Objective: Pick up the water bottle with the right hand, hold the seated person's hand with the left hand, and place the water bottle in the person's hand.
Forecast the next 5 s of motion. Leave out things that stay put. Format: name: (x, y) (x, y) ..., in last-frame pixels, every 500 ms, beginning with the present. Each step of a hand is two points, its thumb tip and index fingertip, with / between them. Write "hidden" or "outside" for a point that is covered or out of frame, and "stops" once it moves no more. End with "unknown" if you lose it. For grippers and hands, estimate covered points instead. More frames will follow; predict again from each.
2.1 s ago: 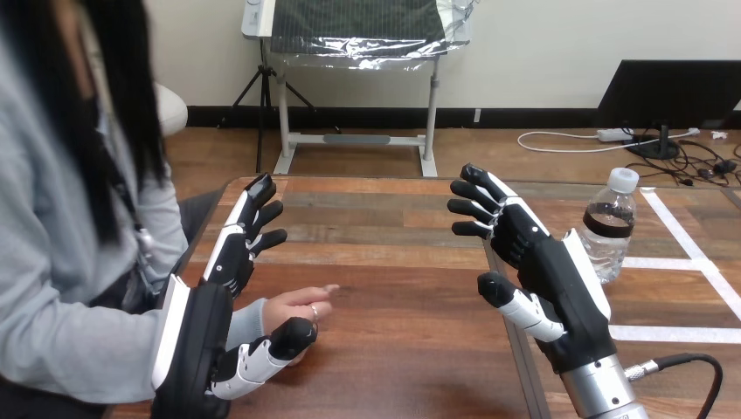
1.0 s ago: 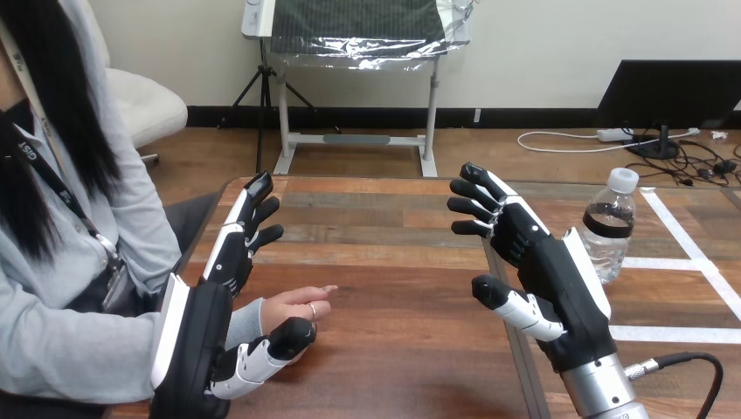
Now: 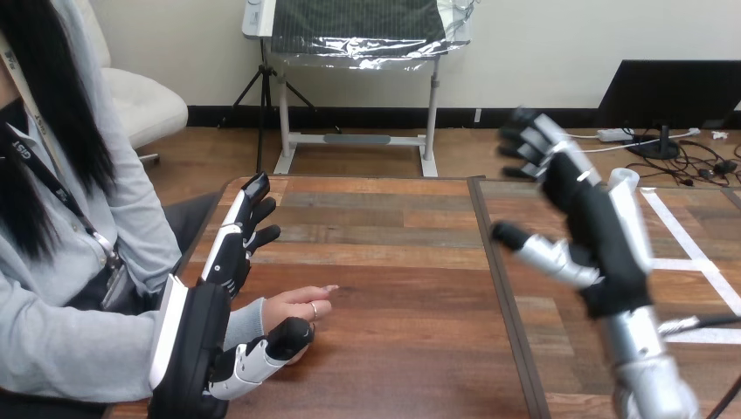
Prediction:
left robot hand: (308, 328)/(263, 176) (309, 327)/(265, 176) (308, 326)/(266, 176) (305, 326)/(262, 175) (304, 325)/(261, 174) (303, 327)/(259, 175) (300, 332)/(255, 177) (298, 335)/(253, 175) (297, 338)/(251, 174) (296, 341)/(250, 175) (295, 346)/(251, 177)
right robot hand: (494, 229)/(515, 113) (542, 171)/(583, 55) (578, 109)/(637, 7) (580, 76)/(653, 0) (573, 65)/(643, 0) (566, 81)/(630, 26) (564, 102)/(623, 59) (562, 127)/(622, 84) (562, 148)/(621, 107) (561, 160)/(619, 123) (558, 171)/(614, 135)

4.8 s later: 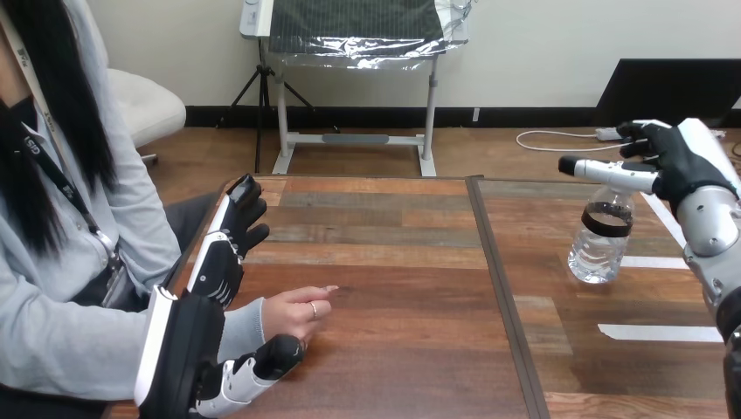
clear water bottle with white cap: (604, 230) (604, 230) (600, 231) (593, 232) (581, 235) (571, 238) (564, 239) (561, 240) (560, 244) stops
left robot hand: (296, 343)/(251, 177) (292, 350)/(251, 178) (289, 355)/(252, 179) (288, 357)/(251, 181) (283, 362)/(244, 185) (279, 370)/(240, 190) (279, 377)/(240, 195) (280, 380)/(242, 197) (282, 380)/(243, 197) (284, 380)/(246, 196) (290, 376)/(252, 199)
right robot hand: (559, 164)/(617, 128) (556, 180)/(610, 146) (554, 193)/(604, 155) (549, 202)/(596, 157) (539, 214)/(587, 168) (531, 241)/(579, 193) (526, 260)/(573, 208) (526, 263)/(570, 210) (527, 255)/(569, 209) (527, 248)/(567, 208) (528, 246)/(569, 209)

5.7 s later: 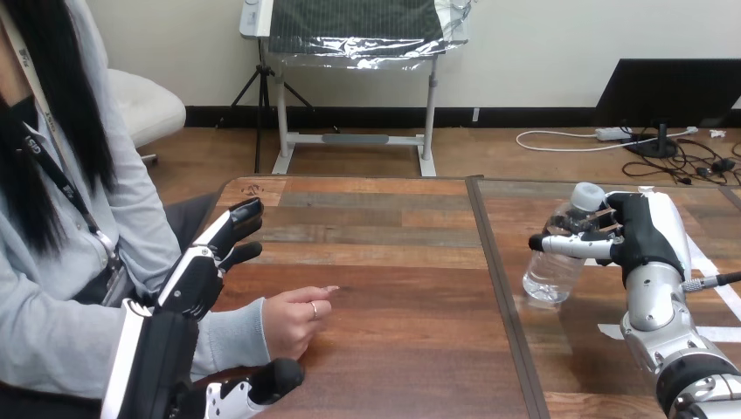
clear water bottle with white cap: (563, 247) (560, 242) (553, 235) (543, 225) (536, 216) (530, 205) (520, 192) (510, 180) (500, 176) (493, 180) (493, 182)
left robot hand: (299, 369)/(261, 203) (298, 369)/(256, 201) (312, 366)/(267, 210) (312, 362)/(261, 221) (285, 379)/(247, 242) (258, 389)/(241, 255) (256, 382)/(249, 256) (255, 375)/(258, 258) (250, 385)/(256, 277) (247, 400)/(251, 297) (247, 398)/(250, 302)
right robot hand: (530, 242)/(571, 209) (527, 237)/(566, 207) (521, 228)/(558, 201) (512, 219)/(546, 192) (506, 211)/(536, 185) (498, 200)/(525, 175) (489, 189)/(512, 167) (479, 178)/(498, 159) (471, 176)/(486, 158) (467, 182)/(478, 162) (466, 185)/(477, 163)
person's hand with ring: (338, 287)/(330, 307) (338, 287)/(330, 307) (338, 288)/(330, 307) (339, 288)/(331, 307) (339, 290)/(331, 309) (340, 293)/(331, 312) (340, 296)/(330, 314) (340, 299)/(329, 317) (342, 301)/(329, 317) (343, 303)/(331, 319) (346, 309)/(333, 324)

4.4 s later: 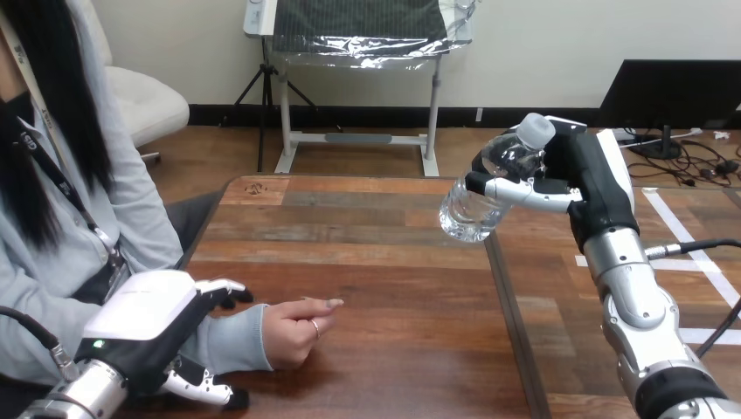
clear water bottle with white cap: (493, 179) (493, 183) (492, 177) (490, 169) (491, 170) (486, 177) (481, 185) (469, 211) (454, 241) (440, 265) (428, 275)
left robot hand: (247, 400)/(251, 296) (247, 398)/(250, 301) (248, 397)/(249, 307) (248, 397)/(242, 313) (247, 396)/(242, 318) (247, 396)/(241, 322) (247, 396)/(243, 327) (247, 395)/(243, 328) (247, 394)/(244, 327) (252, 389)/(248, 323) (256, 378)/(254, 310)
right robot hand: (467, 182)/(478, 162) (467, 185)/(477, 164) (465, 182)/(475, 160) (463, 176)/(471, 153) (464, 177)/(471, 153) (461, 184)/(467, 160) (456, 192)/(461, 169) (445, 216)/(451, 194) (431, 246)/(437, 224) (417, 270)/(424, 247) (405, 280)/(412, 258)
person's hand with ring: (343, 302)/(331, 318) (345, 308)/(332, 323) (351, 313)/(336, 326) (354, 317)/(338, 328) (358, 324)/(342, 332) (356, 322)/(344, 336) (357, 334)/(345, 347) (358, 338)/(345, 350) (357, 326)/(354, 351) (353, 300)/(382, 360) (355, 282)/(399, 357)

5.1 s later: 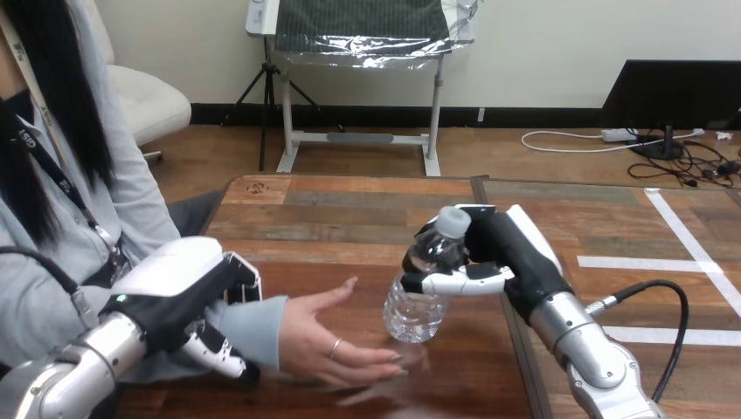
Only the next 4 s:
clear water bottle with white cap: (426, 277) (421, 277) (413, 271) (404, 259) (400, 253) (400, 246) (400, 236) (399, 227) (393, 224)
left robot hand: (257, 376)/(256, 307) (272, 355)/(272, 284) (286, 339)/(288, 267) (299, 328)/(304, 256) (301, 323)/(307, 251) (303, 321)/(309, 245) (307, 318)/(312, 238) (311, 315)/(319, 230) (320, 313)/(332, 223)
right robot hand: (403, 281)/(410, 259) (396, 285)/(403, 261) (386, 282)/(395, 249) (373, 276)/(385, 228) (369, 272)/(380, 218) (368, 267)/(379, 211) (367, 260)/(380, 201) (366, 251)/(380, 188) (363, 250)/(373, 169)
person's hand with ring: (355, 279)/(402, 355) (365, 264)/(416, 341) (376, 253)/(430, 330) (388, 244)/(445, 321) (388, 238)/(436, 297) (387, 233)/(432, 284) (386, 226)/(432, 273) (385, 219)/(430, 264) (380, 215)/(426, 258)

